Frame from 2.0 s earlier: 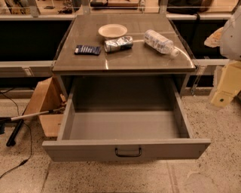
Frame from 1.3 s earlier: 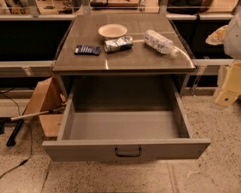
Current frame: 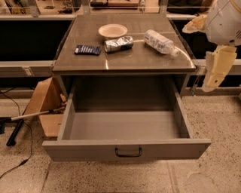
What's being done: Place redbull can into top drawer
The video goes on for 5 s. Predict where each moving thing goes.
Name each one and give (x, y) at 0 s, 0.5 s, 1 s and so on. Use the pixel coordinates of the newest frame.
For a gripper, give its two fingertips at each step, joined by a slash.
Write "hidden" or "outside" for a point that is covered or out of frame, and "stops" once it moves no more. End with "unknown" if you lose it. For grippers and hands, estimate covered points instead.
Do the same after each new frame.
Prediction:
robot gripper: (207, 90)/(184, 30) (195, 81)/(173, 26) (183, 73)/(165, 22) (178, 66)/(162, 19) (175, 62)/(163, 17) (168, 53)/(159, 11) (160, 45)/(155, 5) (153, 46)/(147, 6) (146, 46)/(140, 7) (141, 46)/(134, 6) (139, 43)/(132, 2)

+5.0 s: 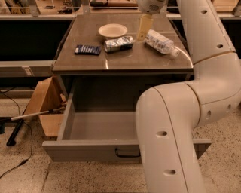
robot gripper: (139, 43)/(132, 2) (139, 42)/(130, 1) (137, 44)/(127, 3) (133, 46)/(123, 5) (129, 47)/(117, 6) (126, 47)/(112, 7) (124, 49)/(110, 8) (124, 51)/(109, 13) (124, 56)/(108, 21) (125, 55)/(109, 19) (124, 50)/(110, 13)

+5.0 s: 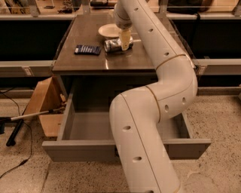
silver Red Bull can: (119, 44) (119, 44) (119, 44) (119, 44) (119, 44) (118, 44) (117, 44) (117, 44) (116, 43) (116, 38) (116, 37)
robot gripper: (124, 50)/(110, 13) (125, 50)/(110, 13) (126, 55)/(110, 20) (126, 57)/(111, 23) (125, 57)/(111, 26) (121, 52)/(113, 31) (119, 50)/(113, 35) (119, 49)/(113, 35) (119, 49)/(113, 34) (118, 44)/(112, 29) (120, 43)/(112, 28)

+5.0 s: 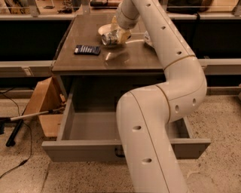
silver Red Bull can: (116, 37) (120, 35) (125, 33) (130, 33) (132, 35) (132, 39) (132, 43) (132, 50) (132, 56) (133, 65) (136, 77)
robot gripper: (120, 43)/(112, 28) (124, 41)/(115, 26) (129, 41)/(120, 24) (133, 40)/(125, 23) (135, 43)/(126, 25) (135, 47)/(126, 29) (135, 51)/(126, 32) (136, 58)/(127, 39) (136, 65)/(128, 46) (138, 74)/(130, 54) (140, 86)/(134, 67)

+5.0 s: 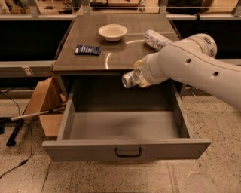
silver Red Bull can: (136, 77) (138, 81) (140, 84) (142, 87) (142, 91) (143, 95) (143, 98) (143, 101) (143, 104) (143, 107) (143, 109)
robot gripper: (140, 86)/(134, 67) (142, 90)/(137, 71) (143, 93)/(139, 74) (144, 96)/(141, 78) (143, 100)/(141, 83) (143, 104)/(142, 86) (143, 107)/(142, 90) (142, 109)/(141, 92) (143, 112)/(141, 95) (143, 115)/(141, 98) (143, 116)/(141, 100)

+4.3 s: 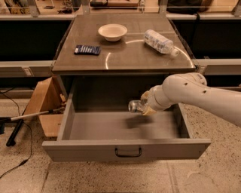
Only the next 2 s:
silver Red Bull can: (143, 106) (143, 108) (143, 110) (143, 112) (143, 114)
robot gripper: (143, 114)/(141, 98) (143, 116)/(141, 99) (143, 118)/(141, 101) stops

